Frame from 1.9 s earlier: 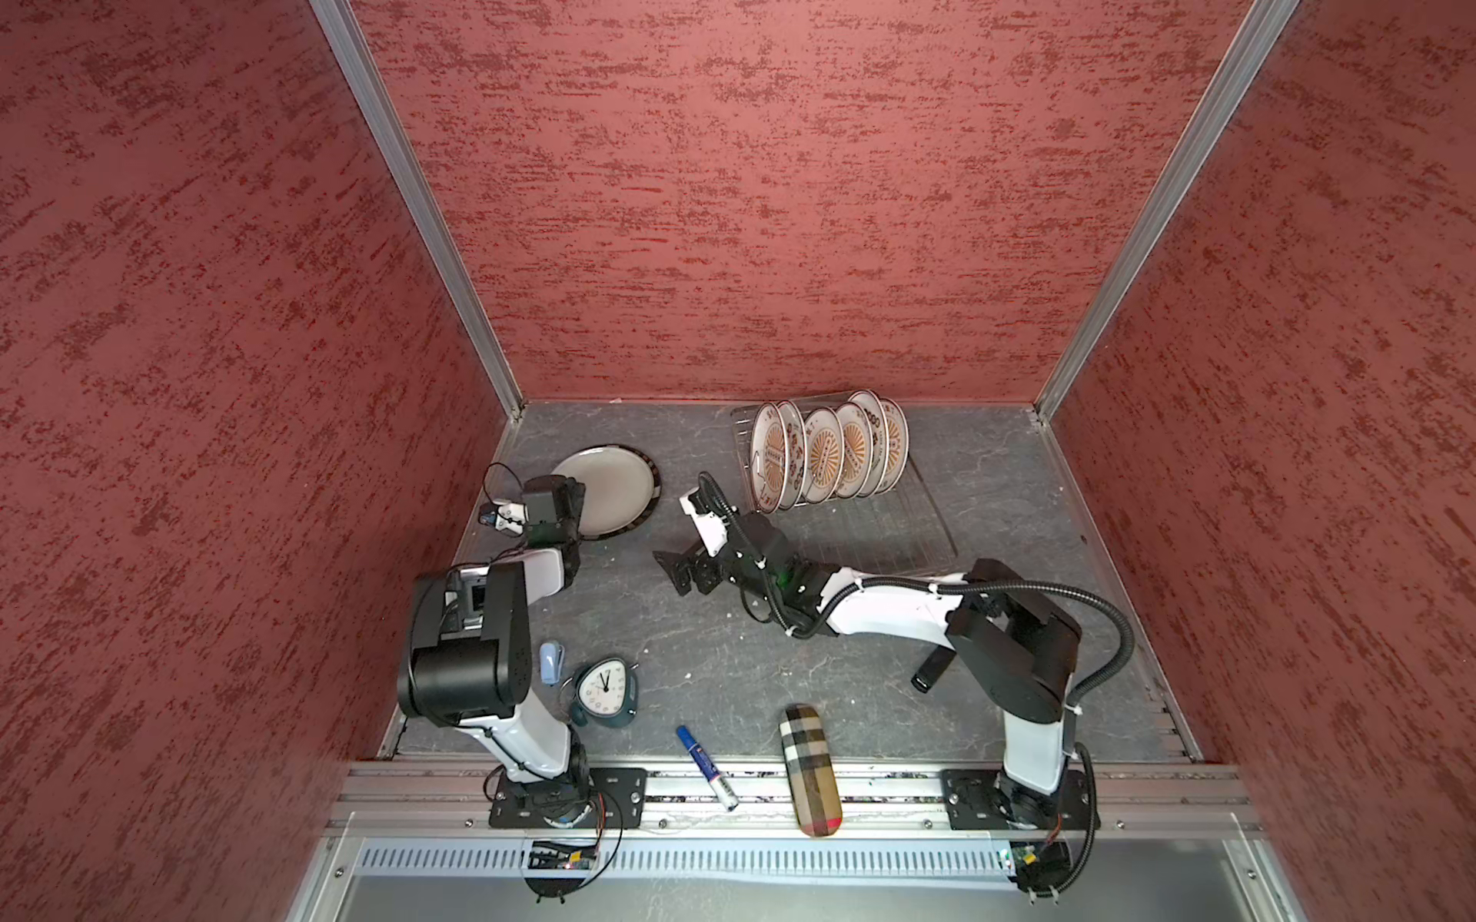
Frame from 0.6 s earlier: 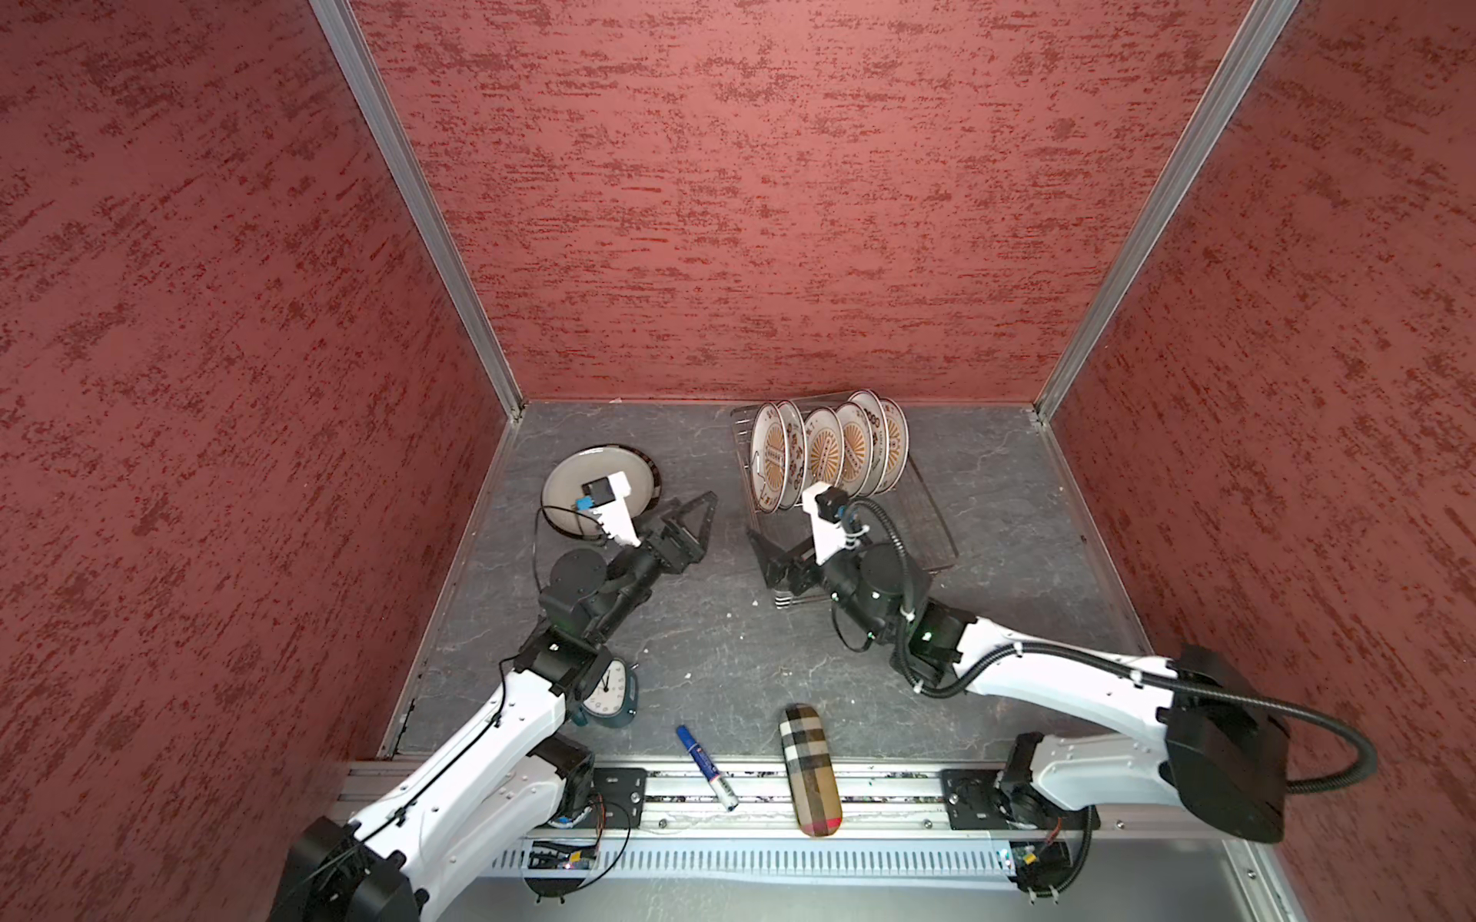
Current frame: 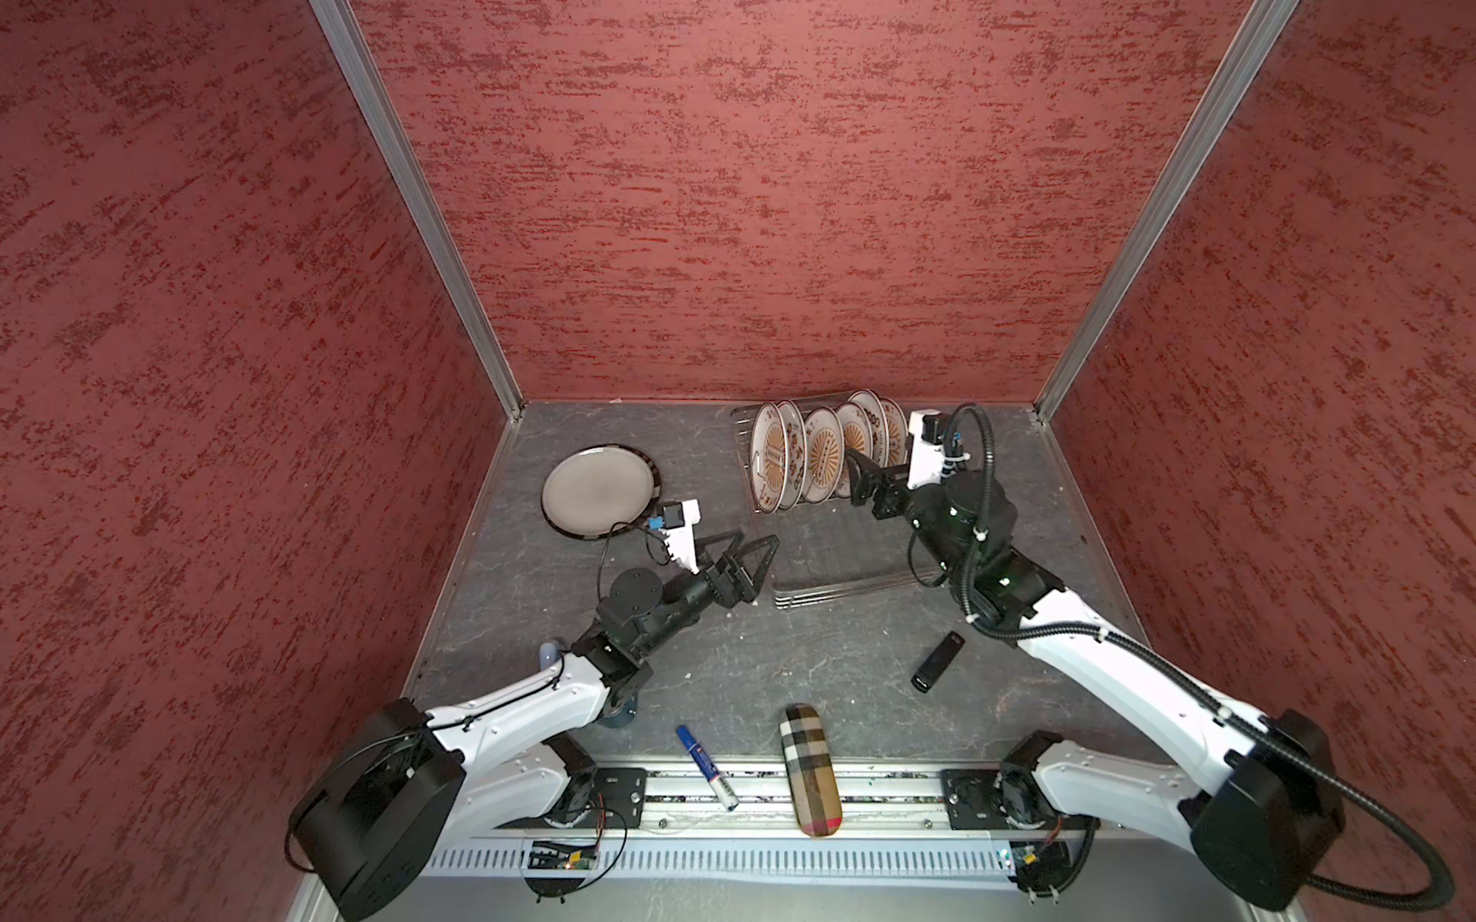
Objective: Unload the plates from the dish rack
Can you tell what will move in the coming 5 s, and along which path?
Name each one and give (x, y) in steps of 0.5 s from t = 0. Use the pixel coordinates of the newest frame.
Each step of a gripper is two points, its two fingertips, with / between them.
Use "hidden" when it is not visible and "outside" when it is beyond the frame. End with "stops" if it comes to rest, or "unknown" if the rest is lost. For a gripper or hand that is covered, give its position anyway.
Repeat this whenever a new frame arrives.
white plate with red characters: (870, 443) (870, 443) (870, 443) (870, 443) (870, 443) (870, 443) (870, 443) (870, 443) (870, 443) (876, 430) (896, 408)
robot's right gripper: (844, 452)/(901, 442) (824, 429)/(872, 423) (855, 420)/(886, 420) (793, 439)/(818, 434) (797, 441)/(817, 438) (814, 435)/(835, 432) (875, 416)/(895, 417) (878, 429)/(888, 429) (887, 430)/(893, 430) (901, 424)/(905, 424) (927, 409)/(931, 409)

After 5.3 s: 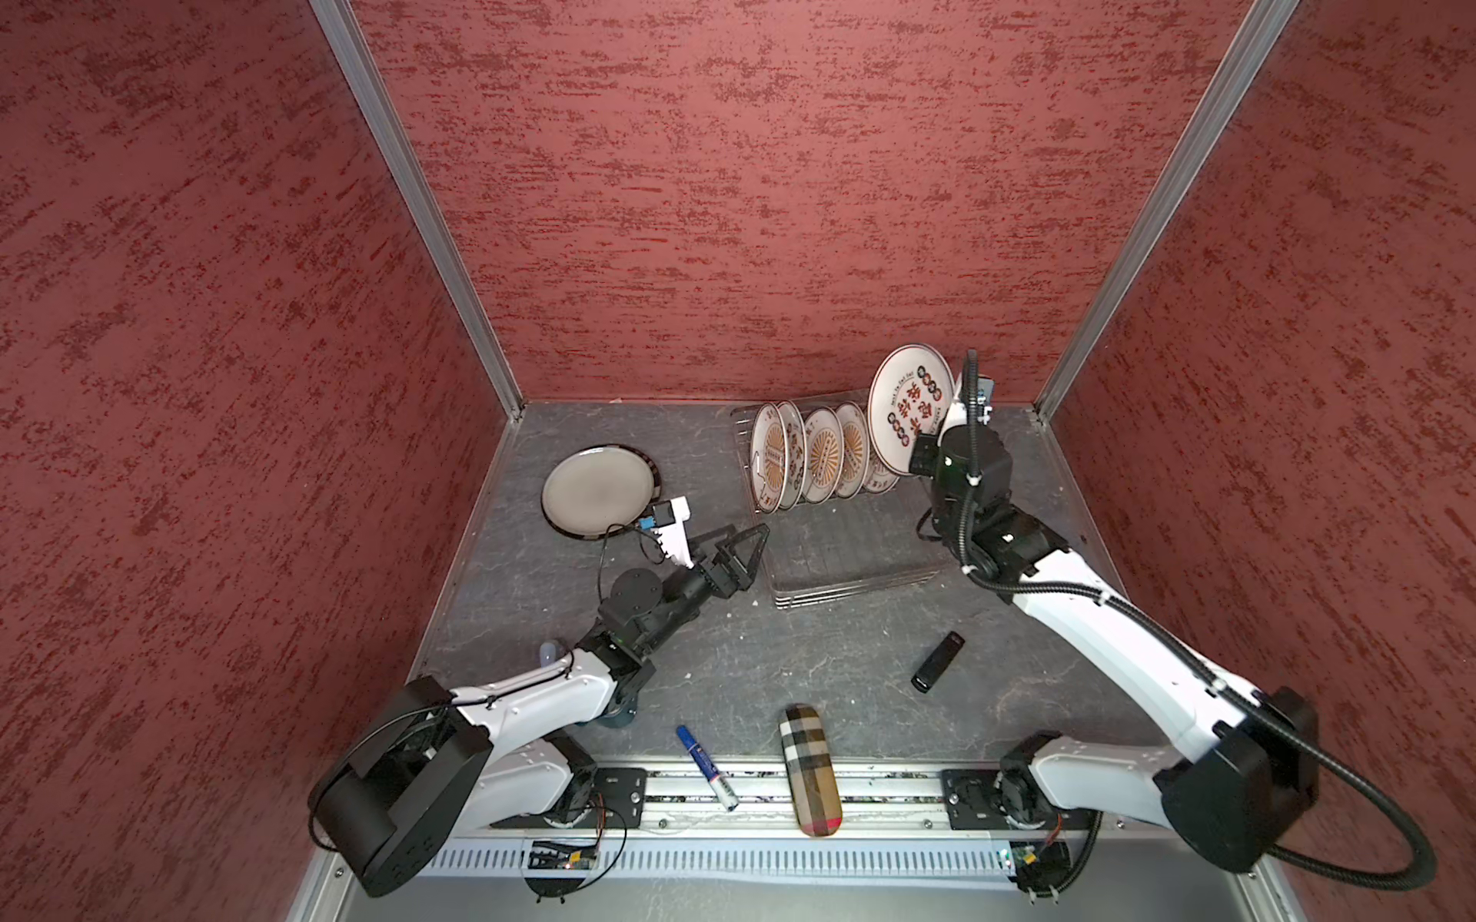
white plate with red characters: (911, 408) (881, 436) (824, 486) (779, 518) (764, 528) (759, 523) (755, 521) (754, 521) (748, 524) (710, 514) (685, 537)
robot's left gripper: (736, 527)/(766, 529) (724, 534)/(752, 539) (708, 549)/(733, 561) (699, 557)/(729, 560) (712, 553)/(720, 553) (711, 552)/(715, 551) (711, 549)/(713, 549) (710, 549)/(712, 548) (710, 556)/(712, 556) (672, 551)/(674, 549) (647, 577)/(648, 575)
robot's right gripper: (947, 414)/(951, 414) (929, 445)/(932, 445) (871, 493)/(872, 493) (826, 514)/(828, 514) (815, 518)/(817, 517) (809, 514)/(811, 513) (806, 511)/(807, 510) (803, 508)/(804, 508) (781, 514)/(793, 507) (771, 522)/(797, 510) (771, 527)/(799, 508)

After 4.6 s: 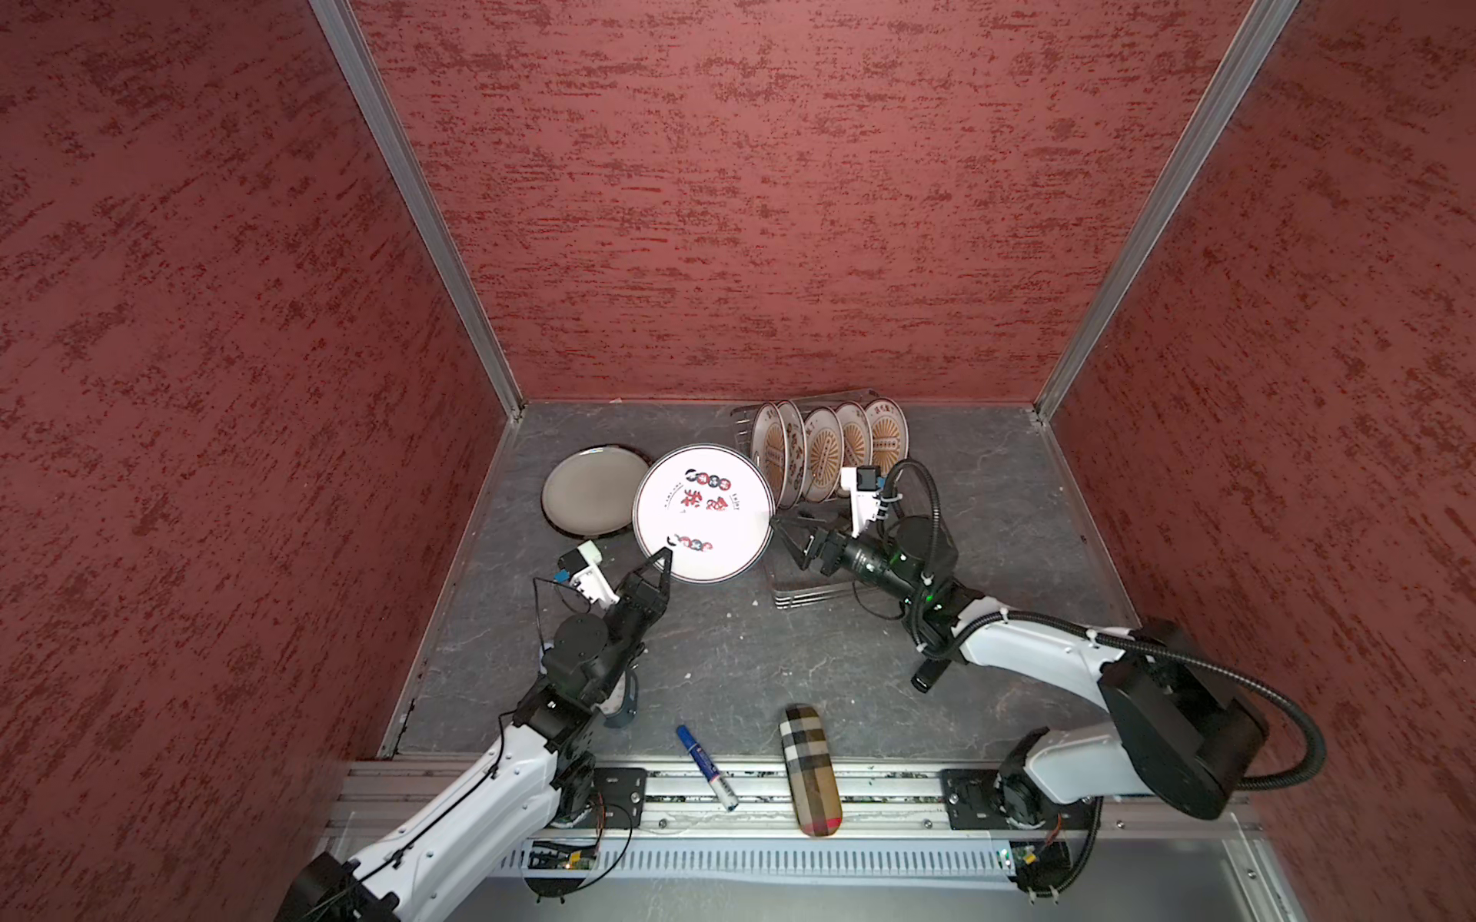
white plate with red characters: (703, 512) (682, 541) (680, 556) (681, 562) stops
robot's left gripper: (668, 552)/(669, 551) (647, 581)/(648, 579) (652, 595)/(654, 592) (655, 595)/(656, 592) (658, 604)/(659, 601) (662, 608)/(665, 596) (661, 604)/(667, 583) (657, 607)/(664, 579) (646, 612)/(653, 582) (617, 607)/(633, 560) (645, 568)/(672, 557)
robot's right gripper: (772, 519)/(799, 507) (769, 529)/(797, 509) (719, 548)/(756, 521) (713, 554)/(751, 525) (707, 559)/(745, 529) (706, 565)/(744, 535) (705, 563)/(743, 532) (705, 564)/(744, 533) (707, 560)/(746, 530) (727, 553)/(769, 525) (763, 521)/(808, 503)

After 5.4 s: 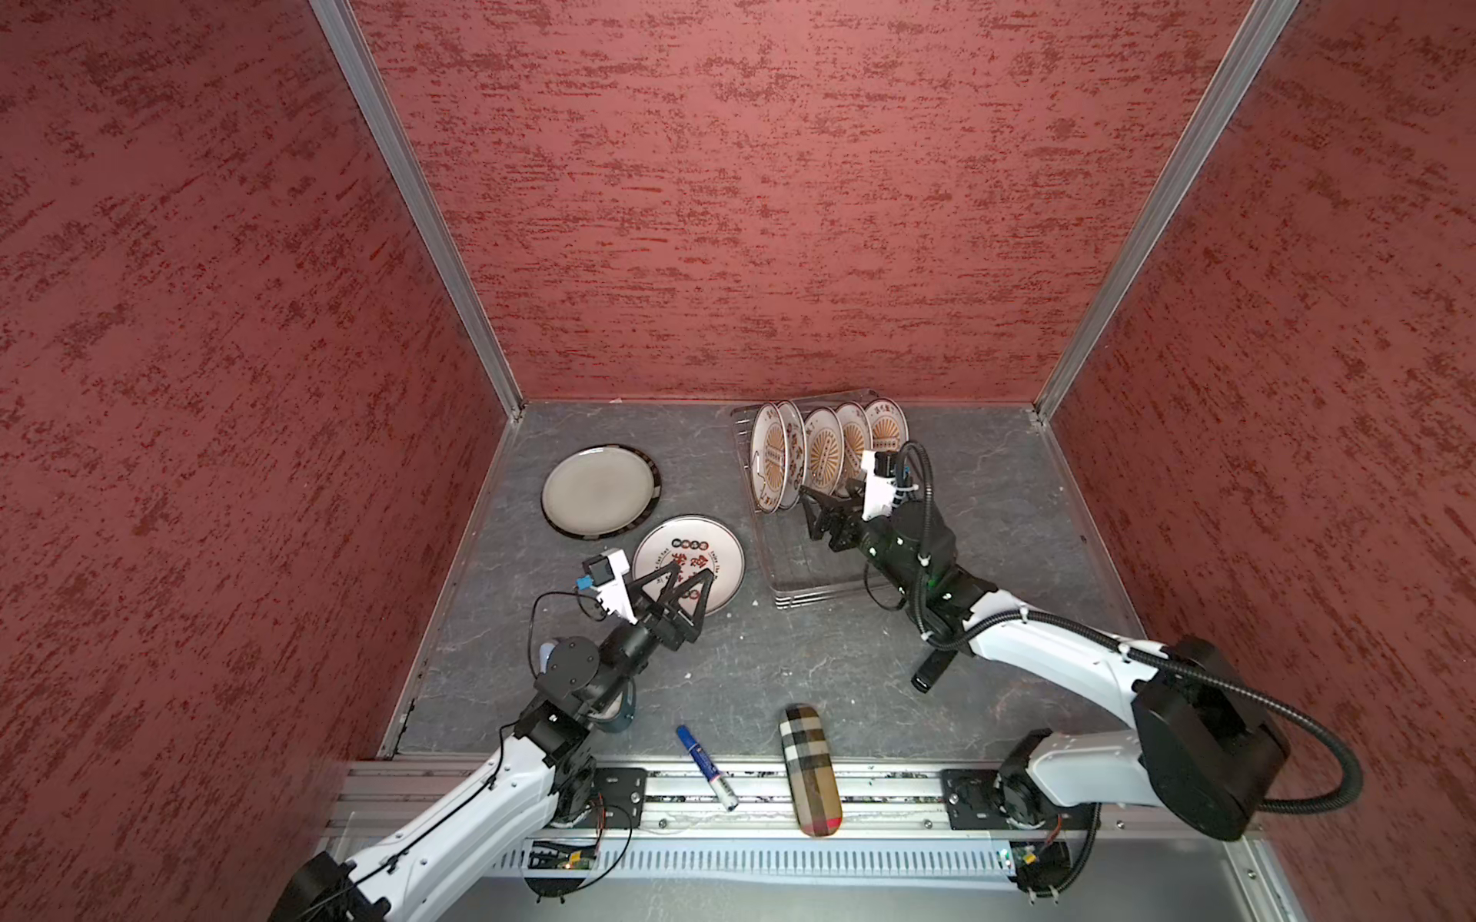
white plate with red characters: (789, 454) (789, 454) (789, 454) (789, 454) (789, 454) hidden hidden (796, 420) (839, 410) (874, 445) (853, 486)
robot's left gripper: (680, 565)/(712, 574) (695, 562)/(729, 575) (690, 560)/(725, 571) (678, 559)/(715, 564) (653, 559)/(687, 563) (662, 566)/(699, 571) (687, 565)/(725, 573) (685, 556)/(723, 566) (688, 556)/(725, 566) (699, 558)/(733, 565) (708, 556)/(740, 565)
robot's right gripper: (801, 489)/(845, 483) (801, 450)/(834, 449) (804, 448)/(824, 448) (805, 438)/(818, 438) (806, 434)/(815, 434) (806, 431)/(810, 430) (803, 420)/(806, 419) (823, 390)/(827, 389) (879, 404)/(884, 404) (925, 444)/(928, 444) (909, 484)/(911, 483)

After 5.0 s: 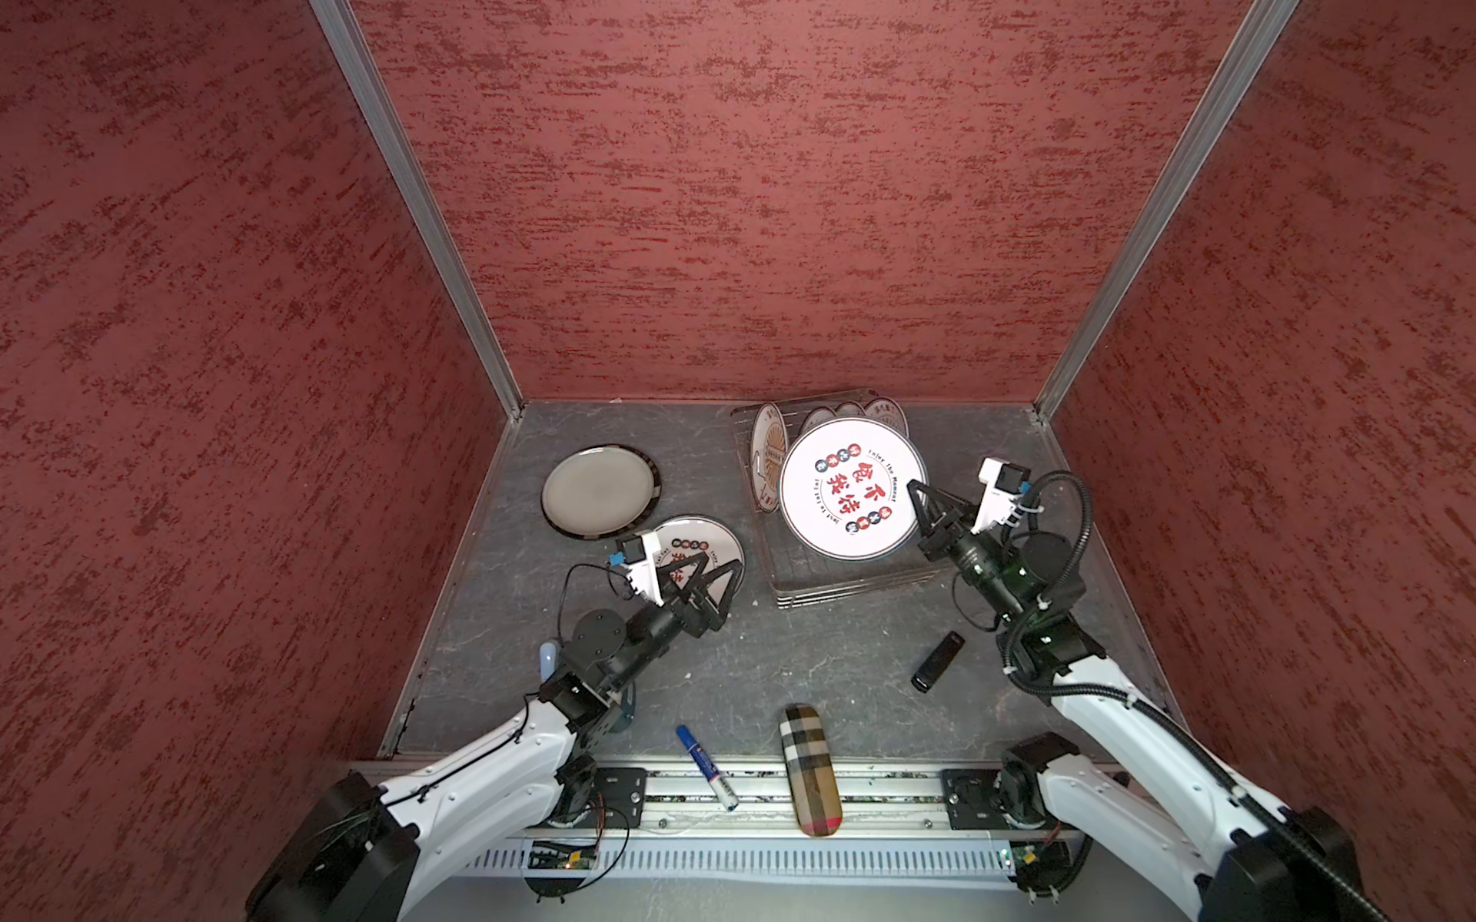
white plate with red characters: (853, 486) (822, 515) (800, 533) (795, 534) (793, 533) (789, 534) (780, 535) (760, 533) (724, 527) (689, 538) (676, 553)
robot's left gripper: (708, 556)/(740, 565) (736, 553)/(768, 568) (751, 550)/(766, 553) (749, 551)/(751, 551) (747, 549)/(749, 549) (744, 552)/(746, 551) (736, 556)/(737, 556) (714, 555)/(716, 555) (686, 557)/(687, 556) (658, 571)/(660, 570) (644, 591)/(645, 588)
robot's right gripper: (909, 484)/(911, 483) (878, 504)/(880, 504) (848, 520)/(849, 519) (845, 517)/(846, 516) (842, 515)/(844, 514) (811, 528)/(827, 514) (803, 533)/(828, 512) (814, 541)/(838, 516) (797, 552)/(822, 522) (747, 566)/(778, 529) (734, 569)/(768, 532)

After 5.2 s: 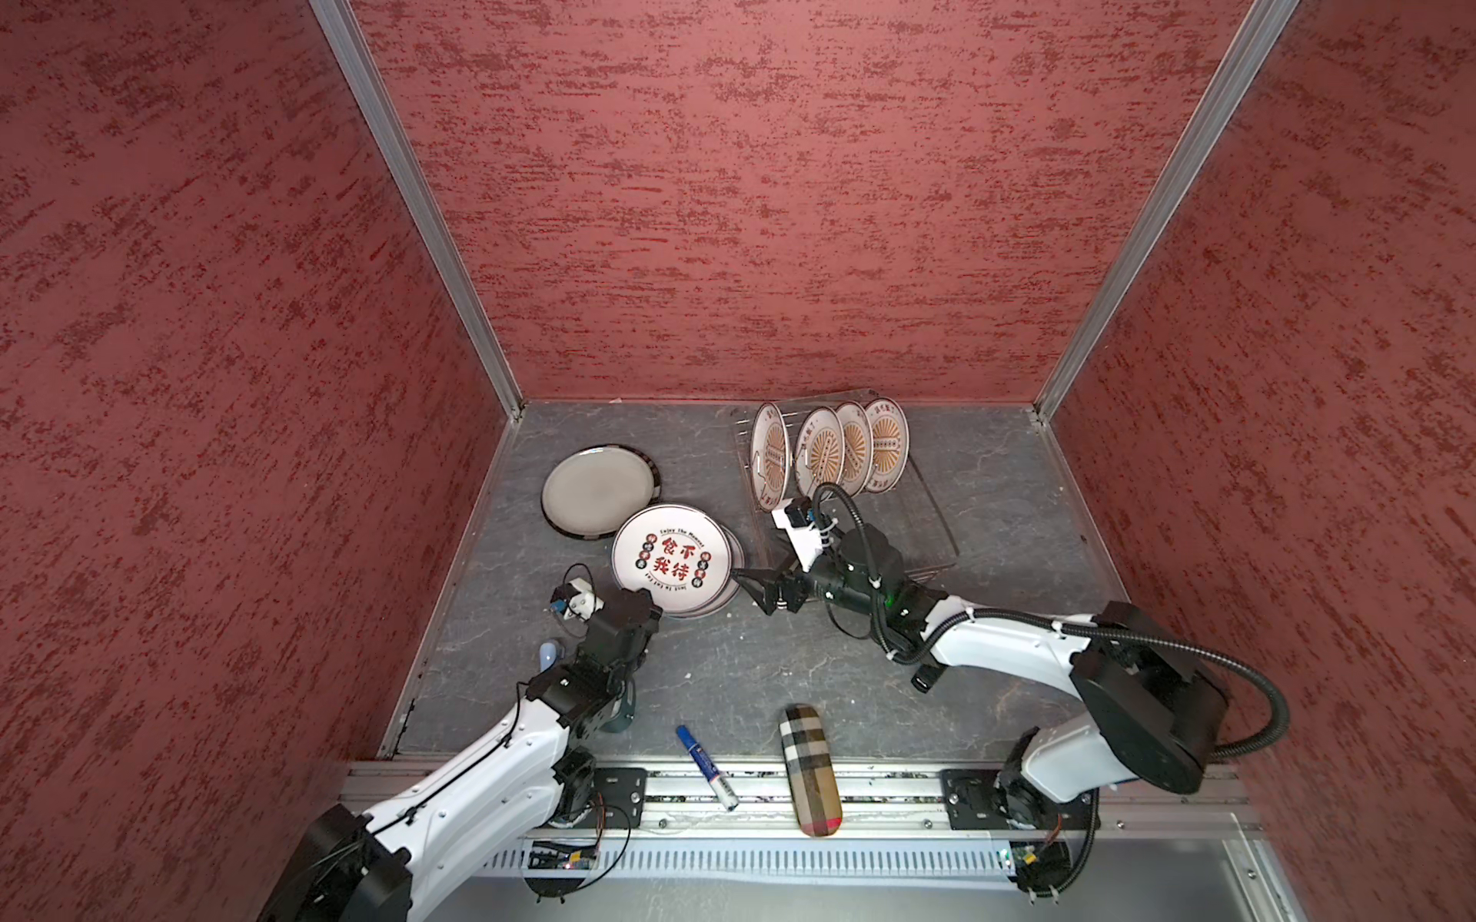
robot's left gripper: (646, 594)/(647, 592) (654, 608)/(655, 605) (655, 609)/(658, 600) (648, 604)/(653, 587) (650, 610)/(657, 589) (648, 611)/(658, 585) (642, 615)/(656, 574) (640, 597)/(667, 554) (669, 568)/(703, 552) (695, 554)/(728, 556) (707, 556)/(738, 562)
robot's right gripper: (731, 573)/(764, 536) (726, 576)/(762, 540) (726, 574)/(763, 538) (725, 574)/(763, 538) (725, 574)/(763, 538) (726, 574)/(763, 538) (727, 572)/(765, 537) (747, 555)/(790, 524) (770, 503)/(820, 485) (768, 452)/(823, 448) (775, 436)/(804, 435)

